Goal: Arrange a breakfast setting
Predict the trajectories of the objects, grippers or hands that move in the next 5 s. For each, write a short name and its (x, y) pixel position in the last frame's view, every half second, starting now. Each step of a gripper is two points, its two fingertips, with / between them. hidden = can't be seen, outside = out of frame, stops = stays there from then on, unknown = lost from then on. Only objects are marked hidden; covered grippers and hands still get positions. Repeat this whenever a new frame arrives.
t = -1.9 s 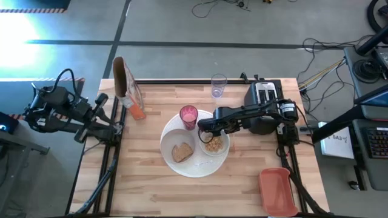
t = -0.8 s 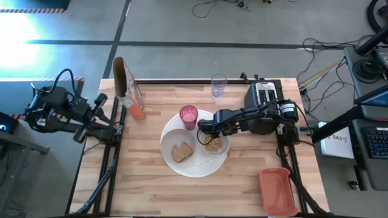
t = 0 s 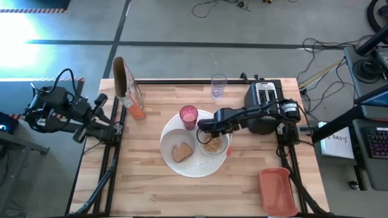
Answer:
robot's left gripper: (117, 127)/(116, 129) (117, 127)/(116, 129) (122, 123)/(122, 125) (143, 131)/(142, 133) (154, 136)/(153, 138) (157, 139)/(157, 140) stops
robot's right gripper: (229, 129)/(233, 128) (220, 121)/(222, 120) (224, 116)/(226, 113) (221, 124)/(222, 122) (220, 129)/(221, 127) (220, 134)/(221, 132) (224, 138)/(224, 137) (221, 143)/(221, 141) (227, 145)/(227, 143) (232, 146)/(232, 144) (235, 146)/(235, 145)

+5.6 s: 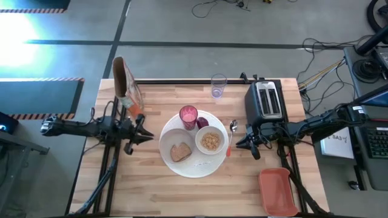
robot's left gripper: (154, 137)/(154, 139) (148, 134)/(148, 135) (147, 133)/(146, 135) (147, 133)/(146, 135) (147, 133)/(146, 135) (148, 127)/(147, 129) (148, 118)/(148, 120) (147, 109)/(147, 111) stops
robot's right gripper: (235, 147)/(235, 145) (235, 144)/(235, 142) (240, 139)/(240, 137) (248, 134)/(247, 132) (252, 133)/(251, 131) (249, 119)/(249, 117) (251, 105)/(251, 103) (256, 94)/(257, 93) stops

